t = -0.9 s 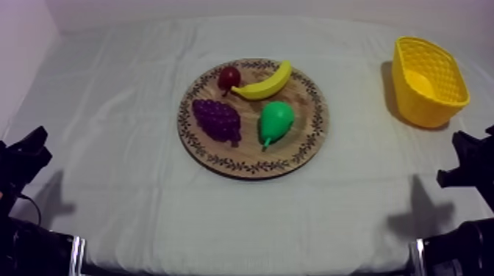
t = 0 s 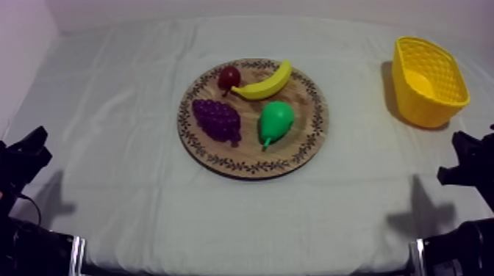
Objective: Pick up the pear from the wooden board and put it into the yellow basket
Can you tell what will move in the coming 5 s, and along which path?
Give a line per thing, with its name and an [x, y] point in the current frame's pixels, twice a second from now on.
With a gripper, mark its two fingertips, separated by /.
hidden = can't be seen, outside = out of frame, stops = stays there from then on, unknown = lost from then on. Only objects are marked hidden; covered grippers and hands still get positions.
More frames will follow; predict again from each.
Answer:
robot's right gripper: [451, 134]/[451, 134] [458, 110]/[459, 110] [461, 49]/[462, 49] [420, 6]/[421, 7] [340, 23]/[341, 23] [309, 39]/[320, 41] [279, 59]/[329, 63] [265, 87]/[314, 87] [256, 110]/[302, 109] [251, 125]/[296, 121] [247, 129]/[291, 125]

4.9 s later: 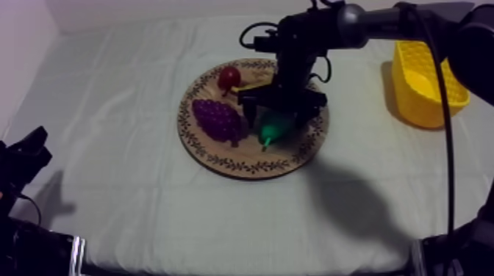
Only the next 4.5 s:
green toy pear: [276, 122] [279, 123] [297, 96] [373, 56] [437, 30] [446, 57] [436, 73] [430, 84] stops
robot's right gripper: [247, 129]/[291, 124] [257, 128]/[287, 125] [271, 104]/[302, 103] [333, 33]/[365, 40] [411, 28]/[439, 43] [417, 55]/[445, 71] [423, 49]/[459, 72] [476, 27]/outside outside outside

